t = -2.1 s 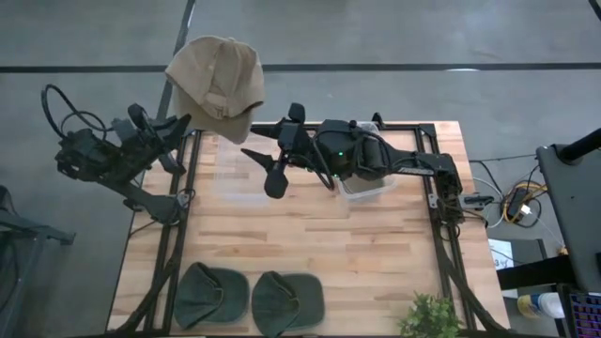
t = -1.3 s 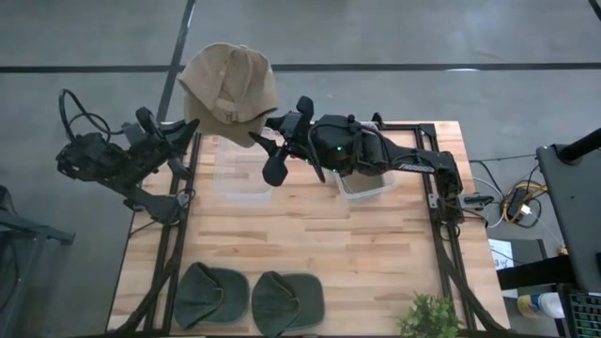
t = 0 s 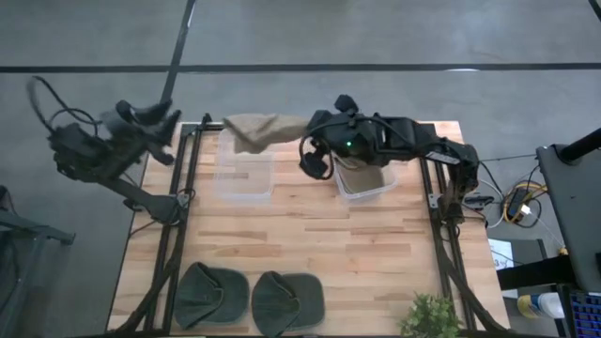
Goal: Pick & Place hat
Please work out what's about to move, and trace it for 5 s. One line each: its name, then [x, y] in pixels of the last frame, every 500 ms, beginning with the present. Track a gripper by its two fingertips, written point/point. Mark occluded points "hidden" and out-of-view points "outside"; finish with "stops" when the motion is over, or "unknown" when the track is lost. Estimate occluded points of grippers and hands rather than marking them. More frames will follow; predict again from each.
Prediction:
tan baseball cap: [267, 131] [312, 133] [325, 106] [338, 128] [353, 142] [359, 153] [357, 160] stops
robot's left gripper: [175, 100]/[184, 109] [187, 109]/[195, 119] [194, 114]/[202, 124] [197, 116]/[205, 126] [203, 119]/[211, 130] [204, 120]/[212, 131] [204, 120]/[212, 130] [204, 120]/[212, 130] [206, 123]/[215, 133] [211, 128]/[218, 139] [219, 137]/[226, 148]
robot's right gripper: [304, 130]/[304, 129] [345, 132]/[345, 132] [352, 117]/[353, 117] [357, 137]/[357, 137] [384, 145]/[384, 145] [384, 158]/[384, 158] [376, 164]/[377, 163] [371, 157]/[380, 151] [344, 171]/[348, 161] [319, 221]/[318, 207] [310, 263]/[307, 251]

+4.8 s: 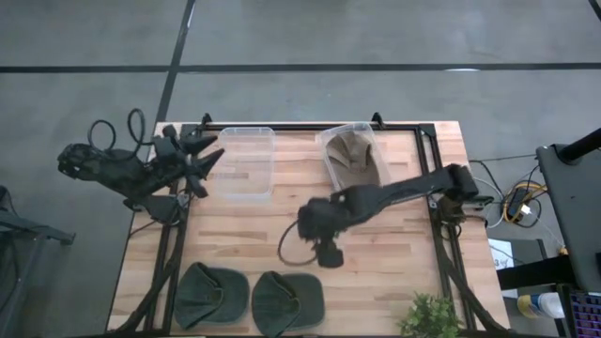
dark green baseball cap: [286, 302] [286, 302] [286, 302] [286, 302] [284, 296] [278, 281] [273, 266] [277, 206] [280, 141] [272, 115] [262, 121]
robot's left gripper: [218, 135]/[224, 147] [222, 139]/[228, 150] [224, 142]/[231, 153] [225, 142]/[232, 154] [226, 143]/[233, 154] [226, 143]/[233, 154] [226, 142]/[232, 153] [225, 141]/[230, 152] [226, 140]/[230, 151] [246, 155]/[252, 168] [236, 139]/[246, 151]
robot's right gripper: [313, 249]/[311, 236] [305, 274]/[302, 261] [300, 282]/[297, 270] [300, 284]/[297, 272] [302, 285]/[300, 274] [299, 281]/[299, 281] [295, 256]/[295, 256] [303, 202]/[303, 201] [318, 149]/[318, 149] [318, 127]/[319, 127] [311, 133]/[311, 133]

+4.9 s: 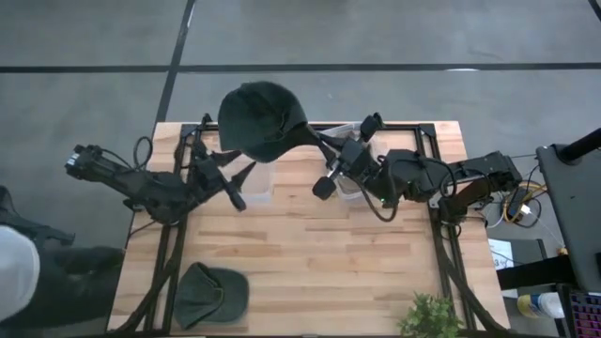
dark green baseball cap: [264, 121] [256, 119] [248, 116] [240, 114] [224, 120] [209, 127] [217, 140] [234, 152] [243, 156] [247, 161] [249, 171]
robot's left gripper: [237, 141]/[246, 152] [240, 143]/[248, 156] [240, 143]/[242, 148] [224, 135]/[224, 135] [211, 142]/[211, 142] [200, 156]/[200, 156] [212, 171]/[212, 171] [221, 171]/[222, 171] [226, 174]/[226, 174] [231, 175]/[232, 175] [232, 181]/[242, 183]
robot's right gripper: [312, 134]/[312, 134] [306, 134]/[306, 133] [300, 138]/[301, 138] [296, 145]/[301, 138] [309, 147]/[322, 130] [313, 158]/[324, 143] [308, 174]/[316, 158] stops

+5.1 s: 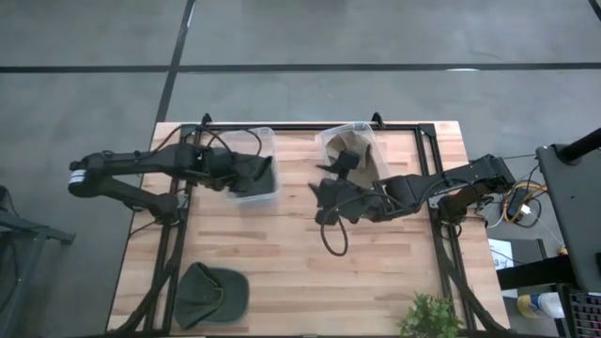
dark green baseball cap: [210, 296] [210, 296] [210, 296] [210, 296] [212, 296] [219, 295] [227, 295] [237, 293] [259, 284] [264, 282] [264, 282]
robot's left gripper: [231, 180]/[242, 182] [235, 194]/[243, 199] [234, 239]/[237, 251] [230, 265]/[232, 278] [232, 264]/[233, 277] [227, 271]/[227, 283] [230, 278]/[230, 279] [238, 273]/[238, 274] [251, 259]/[251, 259] [257, 257]/[257, 257] [256, 257]/[256, 257]
robot's right gripper: [309, 183]/[315, 166] [307, 239]/[303, 221] [308, 240]/[304, 222] [310, 246]/[306, 228] [313, 248]/[309, 231] [311, 248]/[307, 231] [312, 249]/[310, 232] [321, 256]/[320, 240] [299, 256]/[298, 241] [281, 251]/[282, 235] [273, 254]/[273, 242]

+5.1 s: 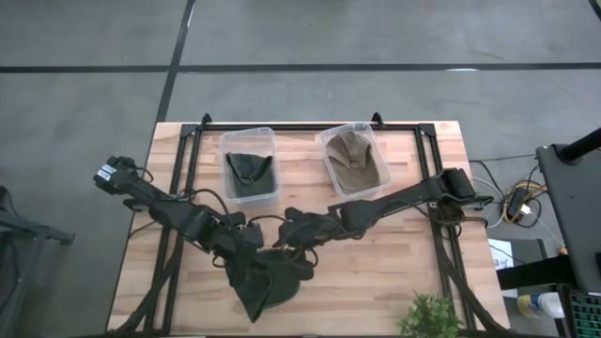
dark green baseball cap: [264, 282] [266, 274] [261, 238] [267, 160] [285, 109] [286, 97] [273, 114] [254, 133] [245, 143] [244, 145] [239, 145]
robot's left gripper: [256, 257]/[256, 257] [256, 255]/[257, 259] [254, 229]/[255, 239] [247, 184]/[249, 196] [233, 135]/[241, 146] [288, 209]/[289, 224] [265, 183]/[267, 195] [235, 166]/[234, 177] [233, 159]/[234, 169] [233, 156]/[234, 163] [230, 154]/[230, 155]
robot's right gripper: [274, 256]/[273, 248] [273, 255]/[273, 255] [275, 230]/[275, 230] [295, 161]/[295, 161] [332, 110]/[332, 109] [343, 95]/[343, 95] [340, 109]/[340, 109] [301, 137]/[302, 137] [296, 148]/[296, 148] [292, 152]/[292, 151] [289, 155]/[290, 154]

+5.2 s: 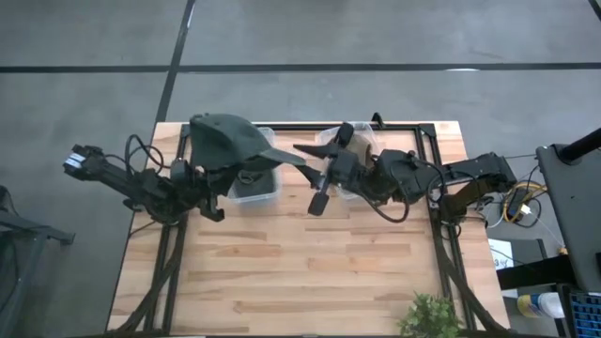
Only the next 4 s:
dark green baseball cap: [237, 146] [233, 135] [224, 129] [227, 141] [233, 152] [244, 154] [251, 163] stops
robot's left gripper: [226, 151]/[226, 152] [222, 143]/[222, 143] [214, 143]/[214, 143] [218, 163]/[219, 163] [224, 171]/[224, 171] [233, 165]/[233, 165] [233, 168]/[239, 168] [228, 154]/[236, 157] [226, 151]/[227, 151]
robot's right gripper: [288, 156]/[292, 146] [303, 150]/[317, 129] [319, 158]/[331, 137] [325, 165]/[336, 145] [324, 167]/[335, 147] [325, 171]/[335, 152] [324, 176]/[333, 156] [325, 175]/[333, 160] [321, 187]/[321, 187]

